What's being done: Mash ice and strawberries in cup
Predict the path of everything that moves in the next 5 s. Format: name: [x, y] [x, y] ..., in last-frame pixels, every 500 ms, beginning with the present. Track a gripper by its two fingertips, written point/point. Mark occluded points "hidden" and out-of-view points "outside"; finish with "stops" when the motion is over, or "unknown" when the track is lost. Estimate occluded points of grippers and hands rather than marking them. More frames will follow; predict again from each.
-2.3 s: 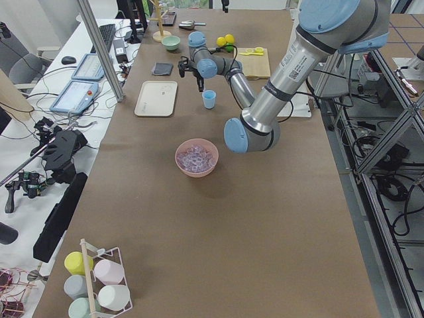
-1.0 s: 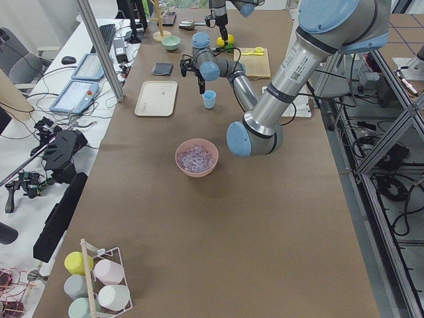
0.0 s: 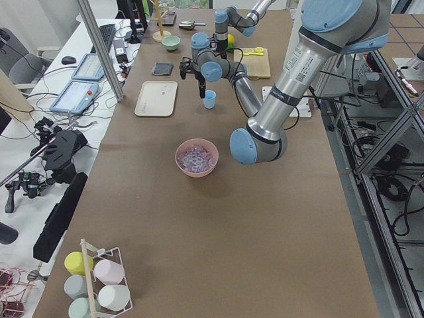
robot's left gripper: [202, 98]/[202, 85] [202, 98]/[202, 85] [195, 105]/[196, 92] [186, 128]/[192, 114] [178, 152]/[187, 137] [176, 159]/[185, 143] [176, 158]/[185, 143] [173, 161]/[181, 145] [173, 173]/[181, 156] [174, 179]/[182, 162] [176, 181]/[184, 164]
robot's right gripper: [224, 66]/[222, 60] [224, 66]/[223, 63] [224, 64]/[223, 62] [213, 65]/[213, 63] [203, 75]/[204, 73] [202, 89]/[203, 86] [205, 93]/[206, 91] [205, 81]/[207, 75] [202, 59]/[203, 53] [200, 47]/[200, 40] [199, 47]/[198, 40]

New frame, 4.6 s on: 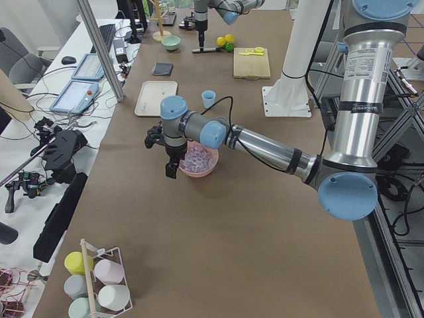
metal muddler with black tip: [207, 50] [207, 50] [207, 50] [207, 50] [207, 50] [203, 47] [204, 52] [205, 58] [205, 65] [200, 73] [198, 78]
robot's right gripper: [200, 45]/[200, 38] [198, 49]/[197, 43] [197, 51]/[196, 45] [197, 52]/[197, 48] [198, 52]/[198, 50] [194, 49]/[194, 48] [190, 38]/[190, 37] [192, 50]/[192, 49] [197, 61]/[196, 60] [192, 66]/[191, 64] [189, 72]/[189, 70]

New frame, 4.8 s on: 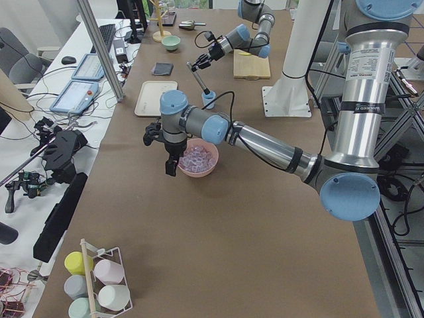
metal muddler with black tip: [198, 78] [199, 78] [199, 78] [200, 79] [200, 82] [201, 84] [200, 74] [199, 60] [198, 46] [201, 46] [205, 49]
robot's right gripper: [190, 69]/[189, 67] [190, 75]/[189, 73] [191, 72]/[190, 71] [190, 65]/[189, 63] [191, 73]/[190, 71] [192, 76]/[191, 74] [191, 74]/[190, 72] [184, 53]/[183, 51] [186, 41]/[185, 39] [191, 40]/[192, 39] [196, 51]/[196, 49]

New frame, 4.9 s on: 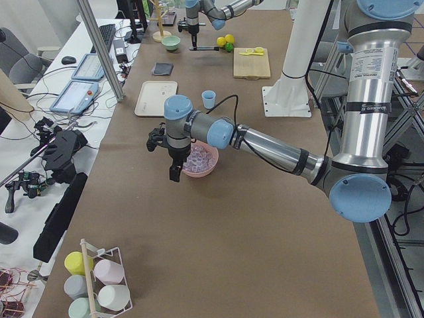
robot's left gripper: [177, 181]/[184, 163] [179, 183]/[186, 164] [177, 181]/[184, 163] [173, 178]/[180, 160] [147, 186]/[157, 167] [132, 216]/[143, 192] [143, 230]/[153, 205] [162, 241]/[172, 217] [171, 243]/[180, 218] stops
robot's right gripper: [195, 50]/[195, 48] [199, 53]/[199, 51] [198, 53]/[199, 50] [194, 46]/[195, 40] [192, 24]/[194, 20] [206, 6]/[206, 1] outside outside stops

